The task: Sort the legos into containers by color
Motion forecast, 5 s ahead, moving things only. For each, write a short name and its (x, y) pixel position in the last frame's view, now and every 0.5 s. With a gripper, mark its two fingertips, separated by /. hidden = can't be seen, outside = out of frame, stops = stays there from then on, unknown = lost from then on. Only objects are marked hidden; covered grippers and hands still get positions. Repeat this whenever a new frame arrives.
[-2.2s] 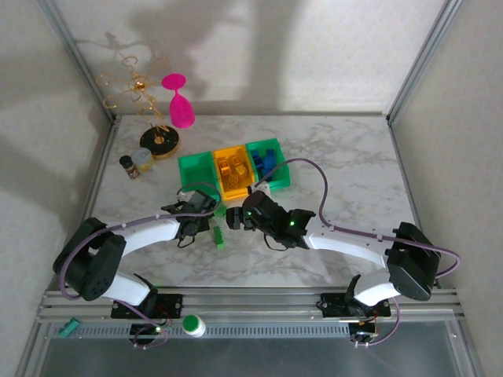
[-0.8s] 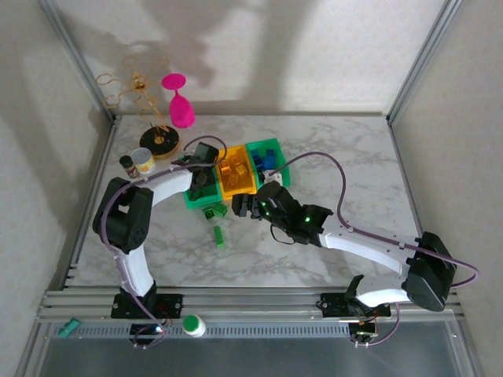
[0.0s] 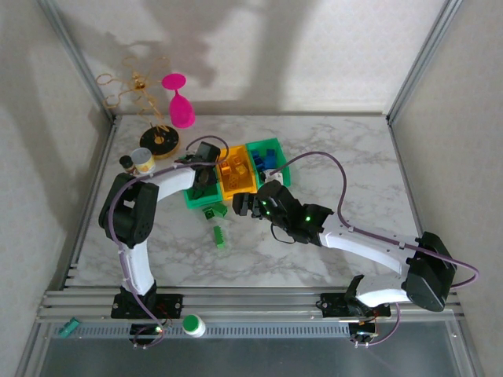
long green lego brick: (219, 236) (219, 236) (219, 236) (219, 236) hidden hidden hidden hidden hidden hidden (200, 176)
robot's left gripper: (195, 179)/(206, 177) (191, 162)/(202, 158) (193, 191)/(205, 187) (207, 223)/(220, 220) (211, 236)/(223, 235) (214, 234)/(220, 233) (205, 191)/(212, 189) (195, 171)/(201, 169) (196, 174)/(201, 172) (194, 173)/(204, 171) (190, 164)/(203, 159)
robot's right gripper: (238, 198)/(265, 198) (238, 198)/(265, 198) (249, 214)/(276, 214) (250, 221)/(275, 220) (250, 220)/(275, 220) (250, 220)/(275, 220) (244, 213)/(269, 212) (238, 207)/(263, 205) (239, 207)/(265, 206) (240, 206)/(265, 205) (249, 209)/(274, 208)

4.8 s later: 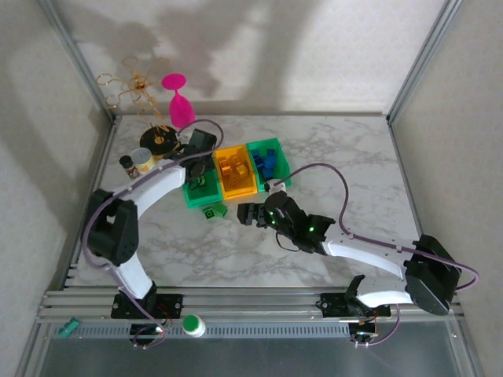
small square green lego: (208, 213) (208, 213) hidden hidden hidden hidden hidden hidden hidden (192, 216) (192, 216)
robot's left gripper: (192, 163)/(203, 160) (205, 192)/(220, 186) (216, 214)/(233, 206) (221, 211)/(238, 203) (219, 211)/(236, 203) (207, 213)/(227, 202) (196, 208)/(218, 197) (191, 203)/(213, 192) (182, 201)/(206, 195) (186, 204)/(208, 201) (192, 204)/(208, 201)
robot's right gripper: (242, 207)/(268, 206) (255, 210)/(279, 211) (267, 206)/(290, 209) (272, 204)/(294, 208) (271, 204)/(294, 209) (270, 206)/(293, 210) (270, 207)/(292, 211) (270, 207)/(292, 212) (265, 206)/(288, 210) stops

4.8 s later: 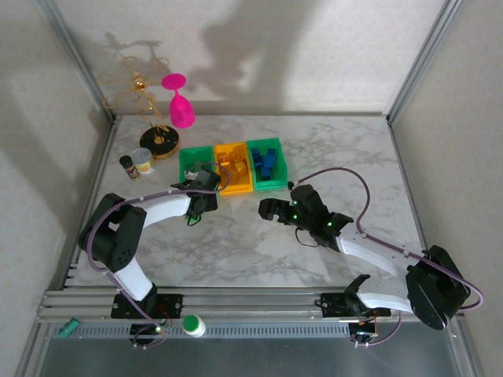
robot's left gripper: (190, 204)/(208, 201) (194, 204)/(206, 202) (195, 200)/(207, 199) (192, 163)/(203, 160) (191, 162)/(204, 158) (185, 157)/(201, 152) (165, 204)/(186, 195) (177, 220)/(199, 214) (183, 218)/(199, 214) (185, 217)/(199, 213) (189, 181)/(203, 176)
robot's right gripper: (262, 207)/(285, 210) (262, 206)/(285, 210) (261, 205)/(284, 209) (259, 203)/(281, 206) (258, 201)/(281, 204) (257, 203)/(280, 205) (243, 217)/(267, 215) (243, 215)/(267, 214) (244, 215)/(269, 215) (245, 215)/(269, 215) (248, 210)/(273, 210)

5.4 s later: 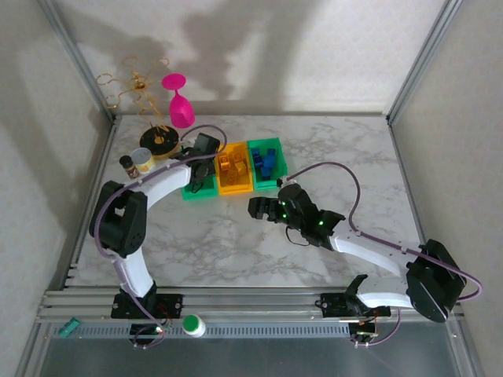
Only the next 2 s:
robot's left gripper: (190, 169)/(203, 165) (186, 162)/(205, 156) (125, 165)/(149, 146) (124, 201)/(148, 186) (134, 187)/(161, 177)
robot's right gripper: (252, 204)/(277, 205) (260, 198)/(285, 201) (356, 160)/(382, 176) (353, 182)/(378, 192) (337, 181)/(363, 184)

